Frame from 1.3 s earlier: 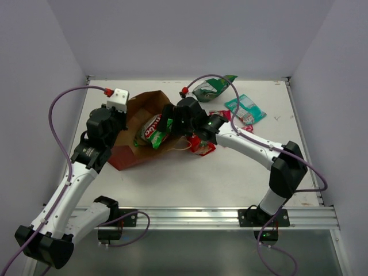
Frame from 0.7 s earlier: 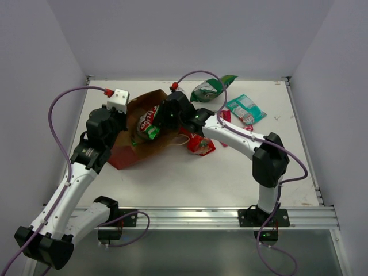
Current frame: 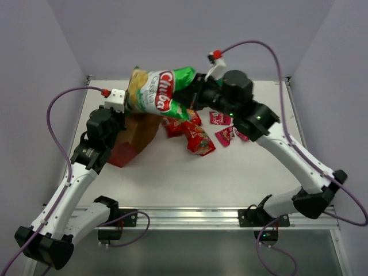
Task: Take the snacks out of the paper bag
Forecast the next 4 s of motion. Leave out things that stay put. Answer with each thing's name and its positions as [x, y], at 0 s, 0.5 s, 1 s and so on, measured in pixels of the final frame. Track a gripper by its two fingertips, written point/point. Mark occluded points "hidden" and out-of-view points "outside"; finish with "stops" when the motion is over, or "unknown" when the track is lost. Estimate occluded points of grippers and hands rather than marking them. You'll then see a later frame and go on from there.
red and brown paper bag: [137, 129] [141, 124] [142, 112] [141, 110] [132, 101] [124, 100] stops
green Chuba chips bag: [160, 92] [236, 69] [256, 78] [260, 87] [262, 96] [266, 97] stops
dark green snack bag: [212, 89] [212, 89] [218, 102] [220, 105] stops
robot's left gripper: [119, 110]/[119, 110] [119, 109]/[119, 109] [119, 98]/[119, 98] [119, 96]/[119, 96] [107, 84]/[107, 84] [105, 89]/[106, 89] [90, 87]/[111, 82] [61, 93]/[90, 88] [38, 109]/[72, 105]
robot's right gripper: [174, 95]/[175, 95] [254, 60]/[256, 61] [262, 84]/[263, 85] [269, 79]/[278, 94] [257, 98]/[269, 113] [247, 114]/[261, 124] [245, 116]/[260, 125] [281, 104]/[305, 107] [311, 147]/[343, 143]

